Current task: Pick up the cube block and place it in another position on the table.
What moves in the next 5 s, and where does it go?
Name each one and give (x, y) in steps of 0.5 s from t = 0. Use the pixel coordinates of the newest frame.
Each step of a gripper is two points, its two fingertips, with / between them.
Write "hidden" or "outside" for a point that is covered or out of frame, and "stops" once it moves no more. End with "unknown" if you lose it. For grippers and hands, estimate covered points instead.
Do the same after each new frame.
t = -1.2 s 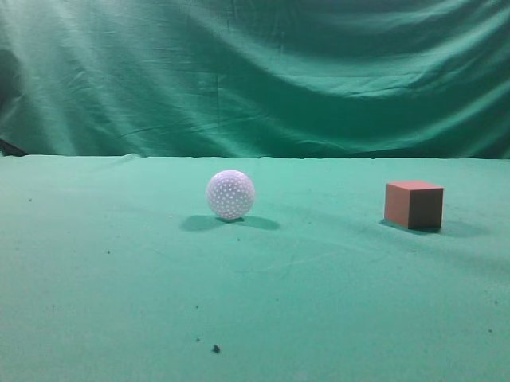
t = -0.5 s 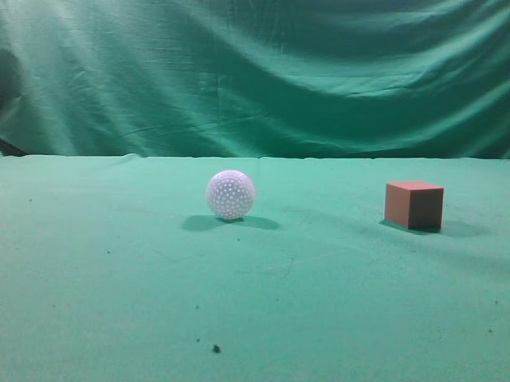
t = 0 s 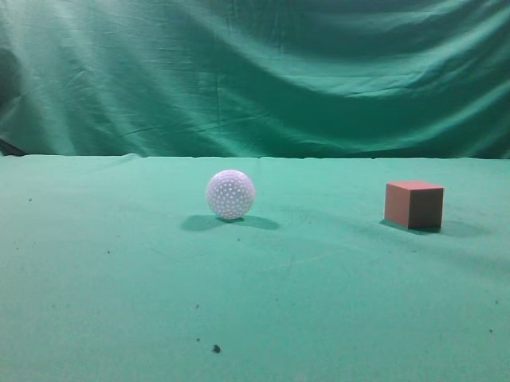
reddish-brown cube block: (414, 205) (414, 205) (414, 205) (414, 205) (414, 205) (409, 205) (400, 134) (373, 145) (373, 174) stops
black robot gripper: outside outside outside (448, 135)/(491, 135) (403, 171)/(466, 168) (382, 200)/(436, 194) (384, 132)/(418, 128) (359, 145)/(386, 143) (351, 177)/(398, 175) (390, 49)/(406, 50) outside

